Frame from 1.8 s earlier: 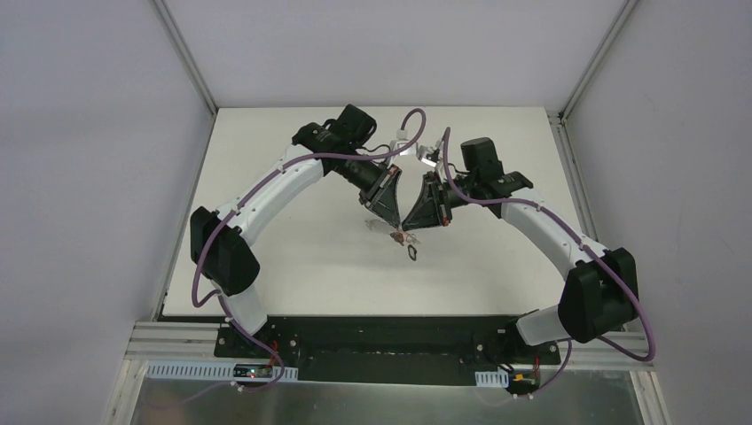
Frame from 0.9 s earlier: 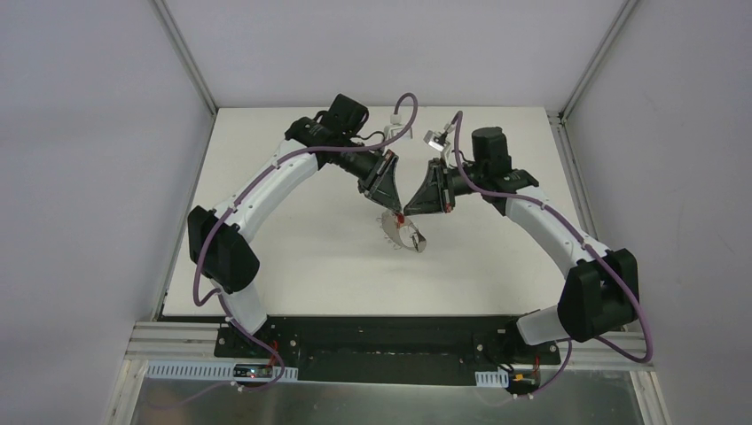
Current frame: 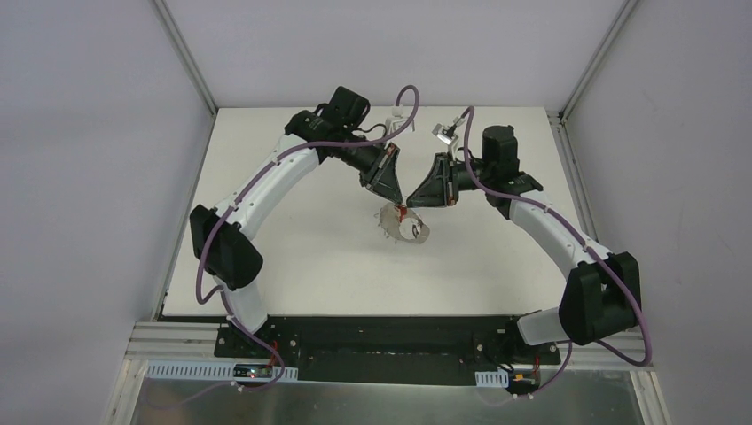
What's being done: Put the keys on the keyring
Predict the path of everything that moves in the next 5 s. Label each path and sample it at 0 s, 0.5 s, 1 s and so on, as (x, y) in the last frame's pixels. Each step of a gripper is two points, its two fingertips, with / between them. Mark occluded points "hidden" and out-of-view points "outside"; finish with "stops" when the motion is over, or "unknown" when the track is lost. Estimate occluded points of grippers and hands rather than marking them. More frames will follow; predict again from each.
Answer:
large metal keyring plate: (404, 224) (404, 234) (402, 238) (403, 227) (407, 219) (406, 216) (408, 210) (413, 208) (415, 202) stops
key with red tag: (402, 212) (405, 219) (404, 221) (404, 211) (405, 203) (401, 202) (403, 201) (401, 198) (403, 192) stops
key with black tag: (415, 229) (405, 239) (399, 244) (398, 232) (401, 222) (405, 220) (410, 217) (416, 213) (418, 208) (414, 207) (410, 207)
robot's left gripper: (404, 199)/(404, 199) (407, 207)/(407, 207) (407, 208)/(407, 208) (403, 195)/(404, 198) (407, 186)/(408, 190) (405, 188)/(405, 190) (406, 192)/(406, 192) (405, 188)/(405, 188) (406, 182)/(406, 182) (409, 184)/(409, 184) (414, 184)/(414, 184)
robot's right gripper: (407, 204)/(407, 203) (408, 205)/(407, 201) (406, 208)/(406, 208) (408, 195)/(408, 195) (408, 184)/(408, 184) (409, 182)/(409, 182) (409, 182)/(409, 182) (410, 178)/(410, 178) (412, 174)/(412, 174) stops

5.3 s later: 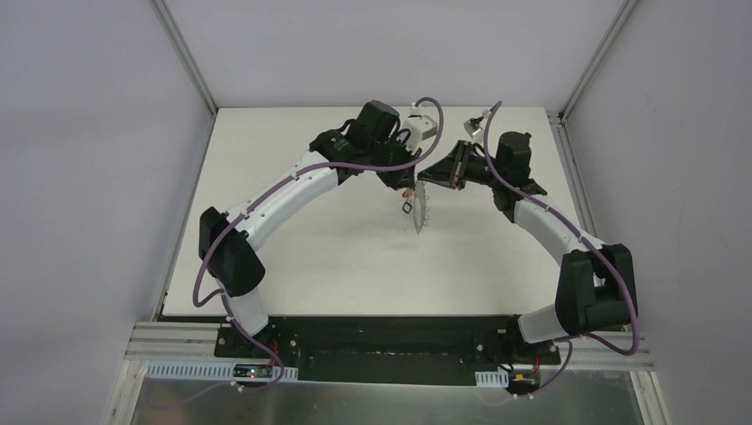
large metal keyring plate: (421, 207) (420, 204) (420, 200) (419, 201) (420, 207) (421, 210) (420, 215) (416, 226) (420, 232) (416, 231) (415, 229)
key with red tag: (408, 195) (411, 193) (414, 191) (418, 192) (424, 194) (425, 195) (422, 201) (412, 217) stops
key with black tag: (407, 207) (411, 207) (416, 208) (416, 209) (416, 210) (421, 211) (416, 219) (420, 235) (425, 236) (418, 239) (412, 236)
robot's left gripper: (415, 185)/(415, 185) (420, 186)/(420, 186) (417, 189)/(417, 189) (413, 192)/(414, 193) (415, 180)/(417, 182) (425, 182)/(426, 183) (424, 185)/(424, 185) (418, 200)/(418, 200) (419, 204)/(419, 204) (418, 205)/(419, 205) (411, 200)/(416, 211)
robot's right gripper: (419, 174)/(419, 174) (420, 174)/(420, 174) (424, 176)/(424, 176) (426, 174)/(426, 174) (426, 178)/(426, 178) (426, 180)/(426, 180) (426, 183)/(426, 183) (422, 192)/(422, 190) (418, 204)/(417, 202) stops

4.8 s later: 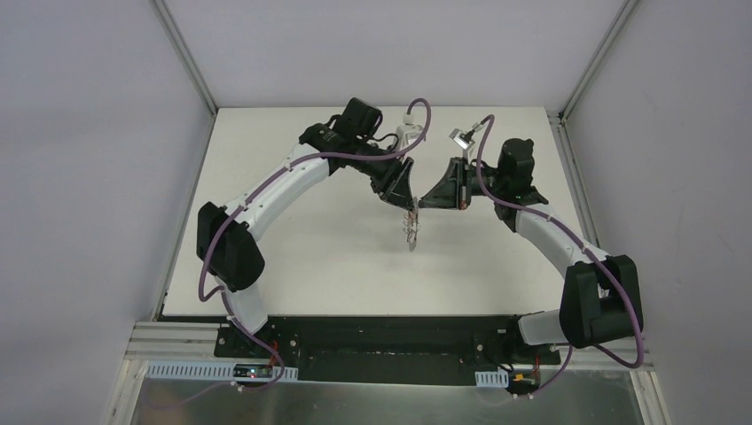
large metal keyring plate: (412, 225) (420, 229) (428, 229) (428, 227) (423, 224) (424, 224) (423, 226) (422, 229) (422, 229) (428, 227) (420, 230)
key with black tag: (410, 235) (420, 233) (432, 227) (438, 225) (435, 227) (433, 230) (421, 232) stops
robot's left gripper: (411, 200)/(415, 206) (414, 203)/(416, 218) (420, 208)/(420, 215) (422, 211)/(422, 213) (415, 201)/(416, 206) (414, 198)/(416, 208) (403, 186)/(408, 200) (414, 200)/(415, 214) (420, 205)/(420, 218) (423, 215)/(423, 215) (419, 213)/(419, 213)

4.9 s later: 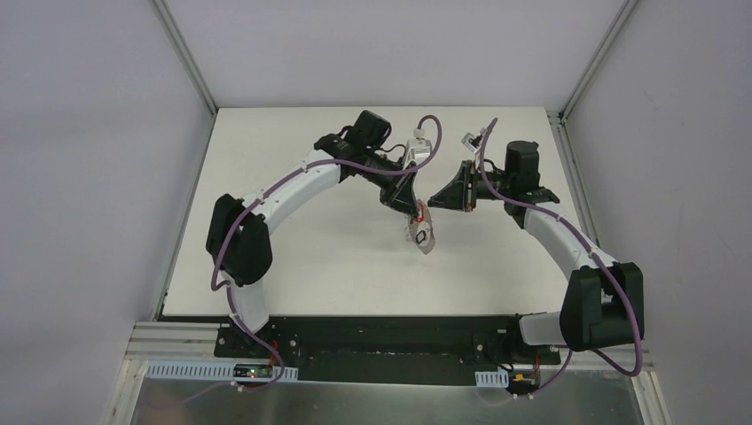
large metal keyring plate: (421, 228) (411, 245) (401, 241) stops
key with red tag: (419, 215) (394, 235) (369, 237) (358, 238) (349, 242) stops
key with black tag: (422, 235) (397, 253) (374, 259) (367, 252) (361, 250) stops
robot's left gripper: (420, 214)/(420, 214) (396, 233)/(396, 233) (370, 234)/(370, 234) (358, 234)/(358, 234) (350, 237)/(352, 238) (341, 226)/(345, 228) (332, 203)/(338, 207) (309, 177)/(328, 192) (283, 169)/(315, 188) (251, 189)/(289, 204) (243, 203)/(282, 211)
robot's right gripper: (428, 202)/(428, 202) (422, 212)/(422, 211) (432, 207)/(434, 203) (442, 209)/(449, 200) (446, 209)/(459, 196) (451, 208)/(465, 196) (453, 209)/(468, 198) (461, 199)/(483, 188) (466, 193)/(491, 186) (468, 199)/(494, 196) (473, 198)/(501, 192)

